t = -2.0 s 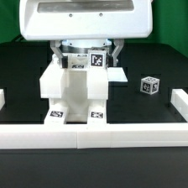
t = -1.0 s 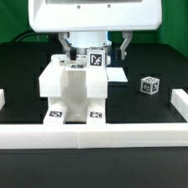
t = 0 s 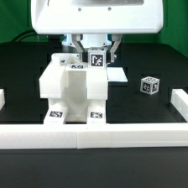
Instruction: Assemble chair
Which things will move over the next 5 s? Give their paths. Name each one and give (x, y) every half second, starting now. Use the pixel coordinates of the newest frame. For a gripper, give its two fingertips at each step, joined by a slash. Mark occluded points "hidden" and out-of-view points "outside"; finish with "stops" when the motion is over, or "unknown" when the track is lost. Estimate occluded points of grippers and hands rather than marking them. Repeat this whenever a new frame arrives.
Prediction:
white chair assembly: (76, 88) (77, 88) (77, 88) (78, 88) (78, 88) (78, 88) (77, 89) (75, 89) (73, 89) (62, 88) (61, 87)
white tagged cube nut: (97, 58) (98, 58) (99, 57) (99, 58) (99, 58) (99, 58) (99, 58) (97, 58) (96, 58) (83, 58) (83, 58)
gripper: (89, 61)/(105, 61) (88, 60)/(101, 62) (89, 59)/(99, 62) (79, 57)/(110, 60) (75, 57)/(113, 58) (77, 58)/(115, 55) (82, 59)/(115, 56) (89, 61)/(103, 59) (85, 60)/(101, 60) (77, 59)/(92, 61) (77, 59)/(91, 61)

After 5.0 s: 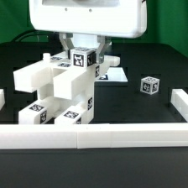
gripper: (77, 59)/(91, 61) (77, 45)/(112, 46) (88, 36)/(124, 35) (117, 44)/(150, 43) (123, 49)/(156, 49) (130, 55)/(162, 55) (135, 64)/(165, 65) (136, 73)/(166, 75) (135, 74)/(164, 76) (137, 81)/(164, 85) (140, 85)/(156, 88)

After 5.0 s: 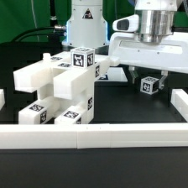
white chair assembly: (61, 87) (61, 87) (61, 87) (61, 87) (61, 87) (61, 87) (61, 87) (61, 87) (60, 86) (55, 87) (54, 87)
white tagged cube nut: (83, 58) (83, 58) (83, 58) (83, 58) (83, 58) (83, 58) (83, 58) (83, 58) (81, 58) (76, 58) (75, 57)
white tagged cube nut: (150, 85) (149, 80) (153, 55) (124, 30) (105, 26) (65, 28) (58, 33) (49, 43) (47, 47) (40, 50) (38, 50)
gripper: (140, 85)/(156, 88) (143, 81)/(155, 83) (146, 52)/(160, 52) (117, 30)/(132, 29) (100, 31)/(115, 30) (61, 30)/(76, 29) (41, 40)/(58, 40) (40, 43)/(56, 42) (38, 50)/(54, 49) (30, 51)/(47, 52) (30, 51)/(46, 52)

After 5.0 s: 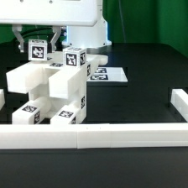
white chair assembly: (54, 87) (50, 86) stops
white tagged cube nut: (75, 57) (70, 57) (68, 57) (70, 57) (71, 57) (71, 57) (71, 57) (71, 57) (71, 57) (70, 57) (69, 57)
white tagged cube nut: (38, 50) (33, 50) (31, 50) (32, 51) (34, 51) (34, 51) (34, 51) (33, 51) (33, 51) stops
gripper: (30, 51)/(46, 52) (26, 51)/(42, 52) (25, 51)/(37, 52) (27, 52)/(33, 53) (30, 51)/(37, 54) (23, 50)/(46, 52) (17, 51)/(52, 52) (14, 51)/(52, 51) (25, 51)/(41, 51) (26, 51)/(40, 52) (27, 51)/(37, 52)

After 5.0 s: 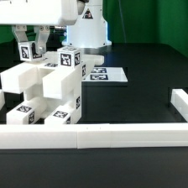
white chair assembly: (49, 87) (48, 87) (48, 87) (48, 87) (48, 87) (48, 87) (48, 87) (50, 87) (52, 87) (58, 88) (61, 88)
white tagged cube nut: (69, 57) (68, 57) (69, 57) (69, 57) (69, 57) (69, 57) (69, 57) (70, 57) (73, 57) (77, 57) (80, 56)
white tagged cube nut: (31, 51) (31, 52) (31, 52) (31, 52) (31, 52) (31, 52) (32, 52) (32, 53) (33, 54) (36, 55) (37, 56)
gripper: (27, 51)/(37, 52) (29, 52)/(32, 53) (35, 57)/(32, 58) (32, 54)/(33, 58) (21, 52)/(38, 55) (15, 53)/(45, 54) (18, 53)/(47, 54) (25, 54)/(39, 55) (28, 55)/(37, 56) (36, 61)/(37, 63) (41, 61)/(39, 64)

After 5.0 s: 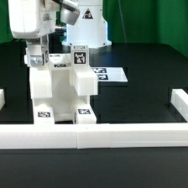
white chair assembly: (61, 88) (61, 88) (61, 88) (61, 88) (61, 88) (65, 89) stops
white tagged cube nut: (80, 56) (80, 56) (80, 56) (79, 56) (80, 57) (85, 57) (86, 58) stops
white tagged cube nut: (37, 56) (37, 57) (38, 57) (37, 57) (38, 57) (42, 57) (44, 57) stops
gripper: (41, 61)/(39, 64) (33, 58)/(42, 63) (25, 59)/(49, 63) (23, 58)/(51, 61) (30, 59)/(43, 61) (38, 59)/(42, 61) (44, 59)/(41, 61) (39, 57)/(44, 62) (31, 57)/(52, 62) (25, 56)/(58, 58) (33, 58)/(55, 59)

